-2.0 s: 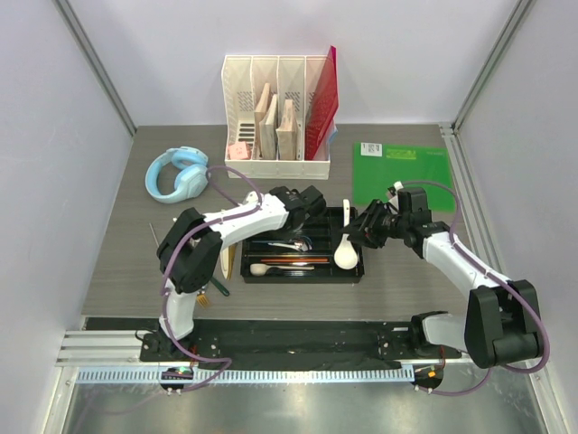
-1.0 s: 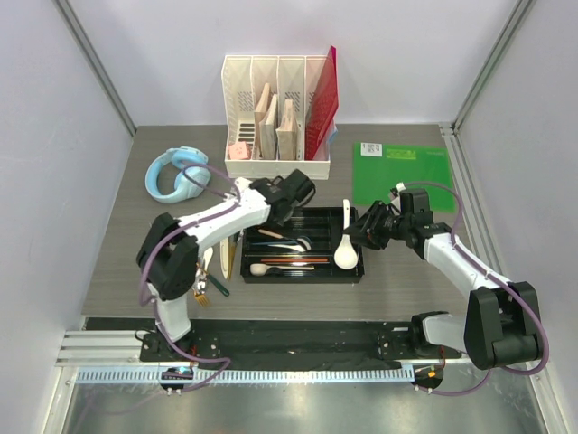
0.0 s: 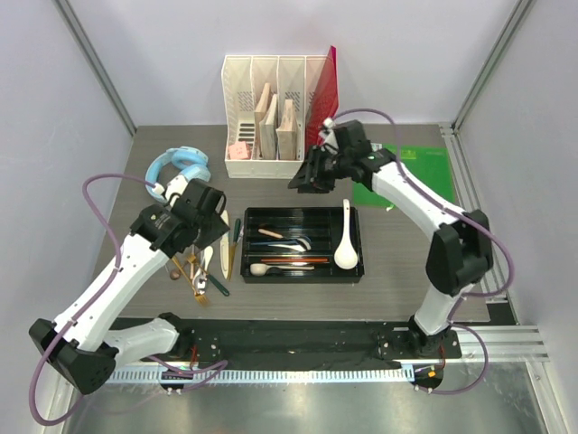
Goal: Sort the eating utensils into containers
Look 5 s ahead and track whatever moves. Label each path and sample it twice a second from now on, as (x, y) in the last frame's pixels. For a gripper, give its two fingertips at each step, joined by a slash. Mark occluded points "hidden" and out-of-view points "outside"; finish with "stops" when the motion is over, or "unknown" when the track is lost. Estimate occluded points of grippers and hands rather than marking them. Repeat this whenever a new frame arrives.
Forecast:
robot's left gripper: (215, 235)/(224, 228) (213, 238)/(223, 232) (213, 242)/(223, 237) (212, 246)/(222, 240) (212, 248)/(222, 243) (211, 252)/(221, 247) (211, 254)/(221, 249) (212, 256)/(222, 251) (213, 257)/(222, 252) (212, 260)/(221, 255) (212, 264)/(221, 259)
robot's right gripper: (290, 186)/(299, 190) (279, 237)/(291, 236) (275, 236)/(286, 233) (277, 241)/(287, 238) (274, 239)/(283, 235) (277, 239)/(280, 238) (279, 237)/(282, 236) (283, 233)/(285, 232) (279, 243)/(280, 242) (274, 250)/(275, 250) (280, 247)/(281, 246)

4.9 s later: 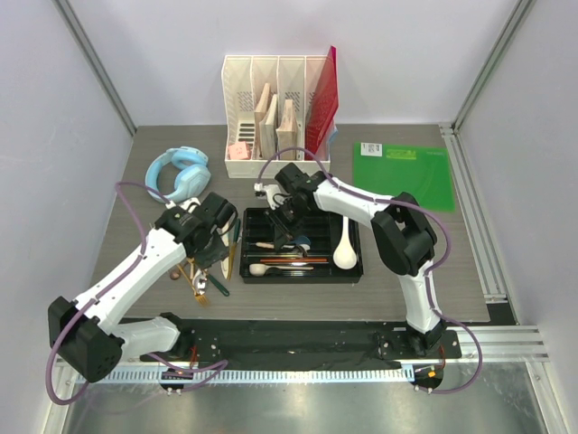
robot's left gripper: (212, 263)/(221, 258) (213, 265)/(222, 260) (215, 267)/(223, 263) (216, 271)/(224, 267) (216, 271)/(224, 267) (217, 274)/(225, 270) (214, 280)/(222, 276) (213, 282)/(221, 279) (210, 276)/(220, 271) (209, 238)/(219, 234) (214, 223)/(224, 221)
robot's right gripper: (277, 248)/(278, 247) (284, 247)/(285, 246) (288, 242)/(289, 241) (283, 250)/(285, 249) (288, 243)/(289, 241) (286, 232)/(286, 230) (280, 237)/(280, 236) (284, 239)/(284, 237) (285, 243)/(288, 232) (287, 218)/(297, 209) (311, 207)/(323, 202)

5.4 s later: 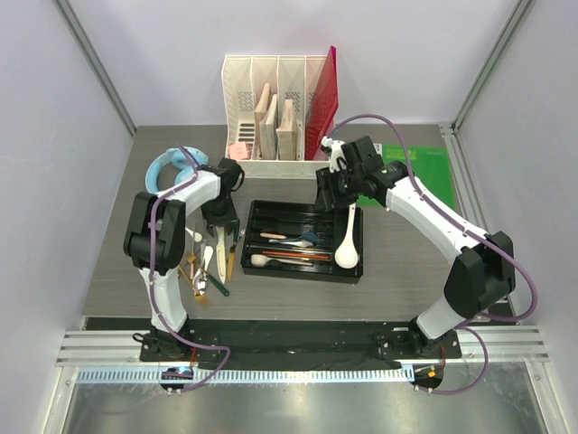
cream knife: (220, 249) (219, 246) (219, 244) (218, 242) (217, 242) (220, 243) (223, 244) (226, 243) (236, 231) (264, 219) (280, 203)
robot's left gripper: (214, 235)/(228, 233) (223, 234)/(226, 233) (224, 221)/(226, 220) (220, 221)/(225, 219) (213, 232)/(220, 230) (218, 236)/(221, 235) (224, 239)/(226, 239) (226, 234)/(228, 233) (232, 223)/(233, 222) (259, 209)/(260, 207) (260, 202)/(261, 200)
robot's right gripper: (316, 207)/(327, 204) (317, 207)/(329, 204) (318, 205)/(329, 203) (318, 206)/(329, 204) (324, 211)/(334, 210) (325, 211)/(336, 210) (325, 209)/(336, 208) (325, 209)/(336, 208) (325, 209)/(336, 208) (333, 203)/(344, 203) (349, 183)/(359, 187)

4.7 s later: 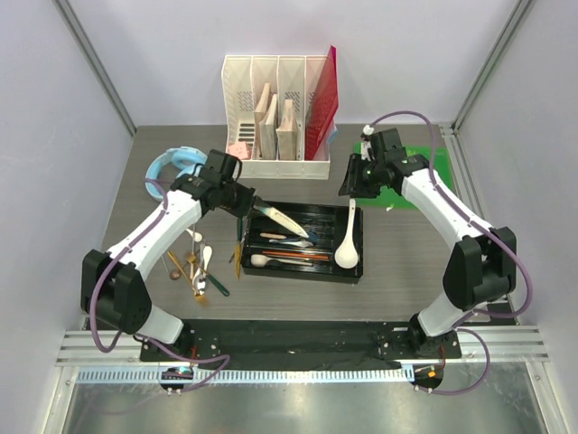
cream knife: (277, 216) (282, 194) (298, 200) (296, 207) (297, 205) (298, 204) (297, 212) stops
robot's left gripper: (265, 209)/(266, 207) (271, 192)/(271, 189) (289, 196)/(290, 194) (283, 206)/(283, 204) (285, 203)/(285, 201) (287, 202)/(287, 200) (288, 207)/(289, 197) (284, 196)/(286, 187) (217, 226)/(225, 213) (226, 239)/(237, 229) (228, 238)/(239, 229)
robot's right gripper: (340, 193)/(350, 195) (353, 183)/(363, 186) (359, 195)/(369, 198) (360, 201)/(370, 205) (362, 204)/(372, 207) (362, 206)/(372, 209) (357, 204)/(367, 208) (357, 205)/(367, 209) (356, 207)/(366, 211) (352, 207)/(361, 211) (351, 210)/(360, 214)

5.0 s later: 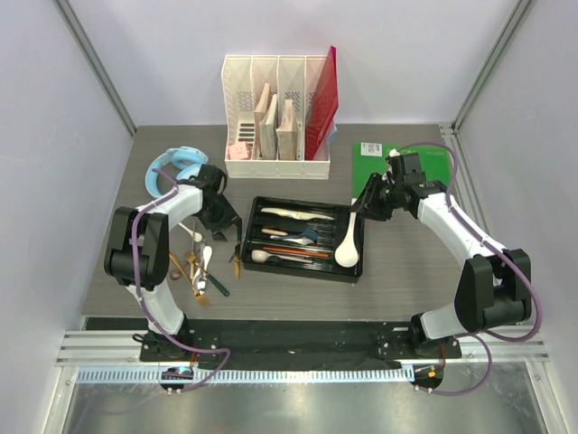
gold knife with green handle: (238, 248) (238, 247) (237, 248) (235, 257) (231, 255) (251, 227) (267, 198) (293, 205) (297, 215) (299, 220) (299, 225)
robot's left gripper: (228, 238)/(239, 229) (230, 237)/(242, 230) (231, 240)/(241, 234) (235, 246)/(236, 246) (228, 244)/(229, 244) (240, 217)/(240, 216) (254, 194)/(254, 193) (283, 198)/(283, 197) (284, 209)/(284, 208) (285, 215)/(285, 214) (286, 218)/(286, 214)
robot's right gripper: (351, 210)/(360, 214) (351, 205)/(359, 210) (352, 202)/(359, 207) (351, 195)/(358, 201) (350, 198)/(356, 205) (353, 213)/(360, 219) (372, 212)/(379, 218) (379, 217)/(387, 222) stops

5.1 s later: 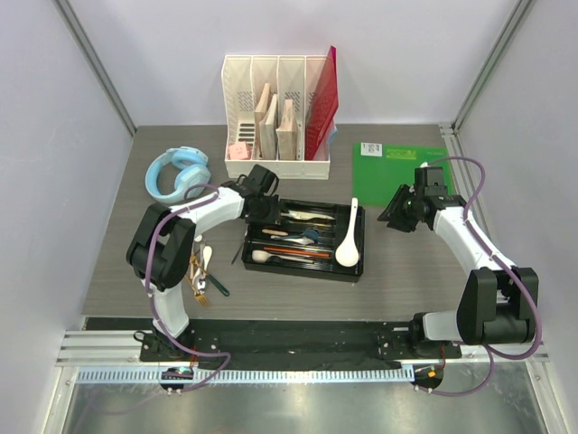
gold fork: (188, 278) (188, 278) (188, 278) (188, 278) (188, 279) (189, 279) (188, 276) (186, 270) (185, 260) (188, 233) (199, 216)
robot's left gripper: (286, 219)/(286, 213) (282, 210)/(283, 202) (229, 211)/(238, 201) (186, 273)/(195, 262) (180, 280)/(189, 268) (180, 285)/(187, 274) (185, 290)/(193, 279) (193, 285)/(193, 285) (186, 262)/(186, 262) (190, 237)/(190, 237) (203, 215)/(203, 215)
robot's right gripper: (380, 219)/(388, 224) (378, 218)/(387, 224) (373, 214)/(381, 220) (366, 212)/(373, 218) (361, 212)/(367, 218) (359, 212)/(365, 218) (359, 212)/(365, 218) (359, 214)/(364, 220) (359, 214)/(364, 220) (359, 210)/(364, 216) (361, 201)/(367, 207)

